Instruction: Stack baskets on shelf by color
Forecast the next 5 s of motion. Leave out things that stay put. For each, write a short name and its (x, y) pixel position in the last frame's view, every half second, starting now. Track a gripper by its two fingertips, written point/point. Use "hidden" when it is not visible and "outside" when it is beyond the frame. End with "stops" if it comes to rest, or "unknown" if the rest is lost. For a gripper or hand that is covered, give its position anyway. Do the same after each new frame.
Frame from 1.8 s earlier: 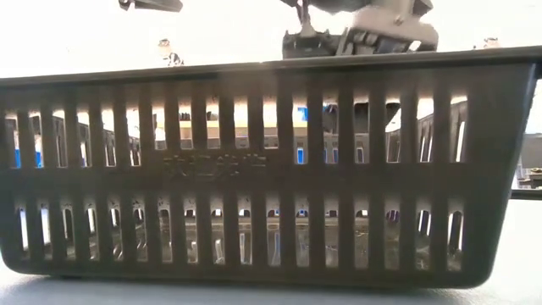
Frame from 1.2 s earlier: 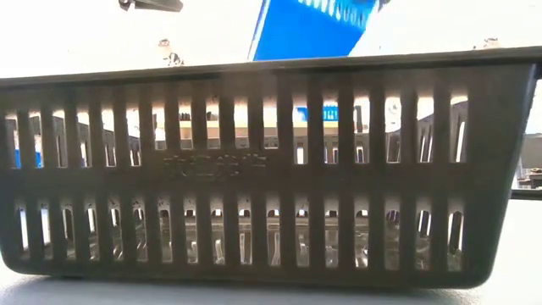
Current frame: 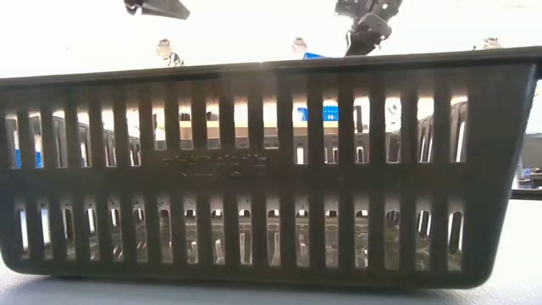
blue slotted basket: (323, 81) (324, 94) (325, 104) stops
robot's left gripper: (189, 18)/(192, 15) (189, 21)/(192, 18) (189, 21)/(192, 18) (189, 22)/(192, 19) (189, 21)/(192, 18) (190, 19)/(193, 15) (193, 23)/(197, 20) (194, 20)/(198, 18) (248, 5)/(247, 1) (362, 31)/(361, 27) (393, 108)/(391, 111)
robot's right gripper: (339, 68)/(339, 68) (342, 73)/(342, 74) (342, 73)/(341, 73) (396, 68)/(397, 71) (453, 152)/(454, 152) (447, 144)/(448, 146) (373, 73)/(373, 84) (398, 106)/(397, 110) (400, 115)/(398, 118) (400, 111)/(399, 114) (402, 111)/(403, 116)

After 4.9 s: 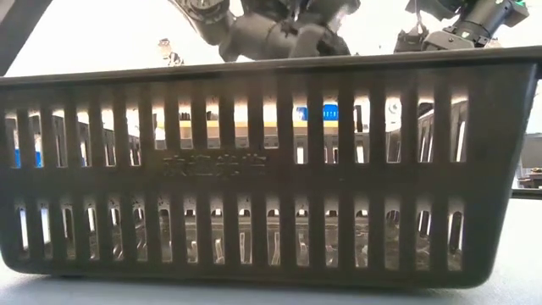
robot's left gripper: (397, 93)/(395, 93) (367, 140)/(363, 143) (334, 138)/(333, 139) outside outside outside outside outside outside outside outside
robot's right gripper: (403, 111)/(403, 116) (395, 103)/(395, 108) (396, 98)/(395, 104) outside outside outside outside outside outside outside outside

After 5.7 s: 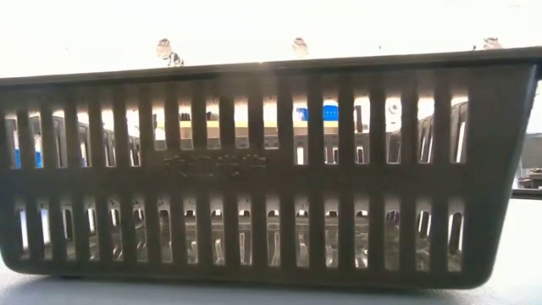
white plastic bin: hidden (233, 72) (233, 76) (233, 76) (235, 77) (237, 78) (241, 79) (246, 80) (250, 82) stops
robot's left gripper: (197, 3)/outside (192, 73)/(198, 73) (189, 71)/(197, 71) (189, 72)/(197, 71) (189, 72)/(197, 71) (189, 72)/(197, 71) (189, 72)/(198, 71) (190, 70)/(199, 69) stops
robot's right gripper: outside (261, 48)/(261, 48) (261, 56)/(261, 56) (264, 57)/(265, 57) (262, 56)/(267, 58) (263, 50)/(266, 52) (285, 63)/(288, 66) (288, 72)/(289, 73) (290, 56)/(290, 56) (295, 62)/(295, 62) (289, 56)/(290, 57)

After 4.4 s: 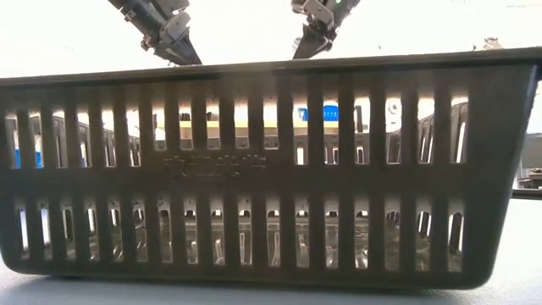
white plastic bin: (252, 82) (252, 83) (254, 86) (256, 89) (257, 91) (257, 91) (257, 91) (259, 91) stops
robot's left gripper: (193, 68)/(202, 66) (192, 68)/(201, 67) (197, 66)/(206, 65) (199, 94)/(209, 93) (194, 96)/(205, 96) (191, 98)/(202, 97) (194, 96)/(204, 95) (197, 93)/(207, 93) stops
robot's right gripper: (294, 61)/(295, 62) (290, 57)/(291, 58) (280, 44)/(284, 45) (289, 51)/(296, 50) (284, 75)/(293, 73) (288, 78)/(292, 78) (289, 74)/(290, 74) (297, 58)/(297, 58) (300, 72)/(300, 72) (294, 76)/(295, 76) (300, 83)/(301, 84)

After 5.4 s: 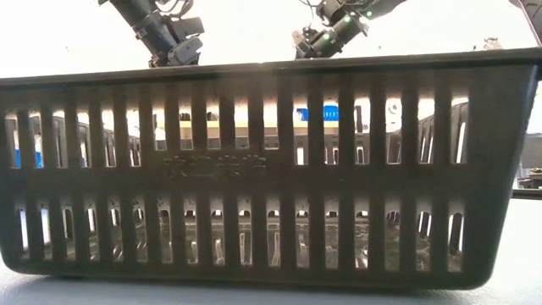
robot's left gripper: (197, 93)/(207, 93) (155, 69)/(165, 65) (125, 107)/(129, 98) (138, 114)/(141, 103) (134, 135)/(135, 125) (129, 138)/(132, 126) (77, 145)/(79, 139) (101, 130)/(102, 125) (158, 104)/(152, 101) (191, 110)/(173, 103) (187, 105)/(164, 86)
robot's right gripper: (289, 72)/(295, 78) (275, 25)/(277, 32) (311, 20)/(305, 32) (323, 7)/(316, 12) (298, 49)/(296, 53) (249, 81)/(248, 83) (196, 69)/(199, 70) (207, 105)/(204, 103) (297, 35)/(280, 41) outside outside

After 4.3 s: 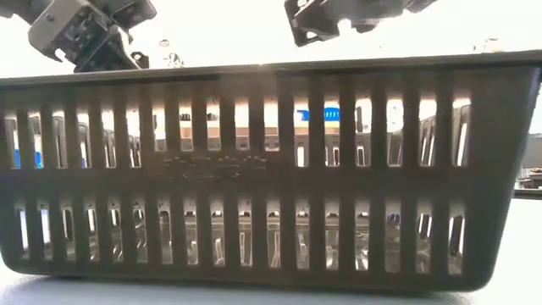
black slotted basket: (263, 169) (263, 169) (263, 169) (265, 170) (220, 13) hidden (196, 40) (201, 71) (200, 91) (194, 104) (194, 104)
robot's left gripper: (176, 107)/(164, 101) (193, 123)/(175, 115) (180, 75)/(151, 46) (172, 79)/(145, 50) (166, 28)/(152, 10) (157, 14)/(158, 6) (150, 39)/(155, 28) (146, 42)/(152, 31) (146, 42)/(152, 31) (145, 44)/(150, 34) (135, 50)/(142, 41)
robot's right gripper: outside/(295, 5) outside (461, 39)/(394, 37) (413, 138)/(366, 123) outside outside (205, 37)/(205, 37) (212, 63)/(212, 63) (212, 74)/(213, 73) (196, 55)/(204, 55) (160, 47)/(168, 50)

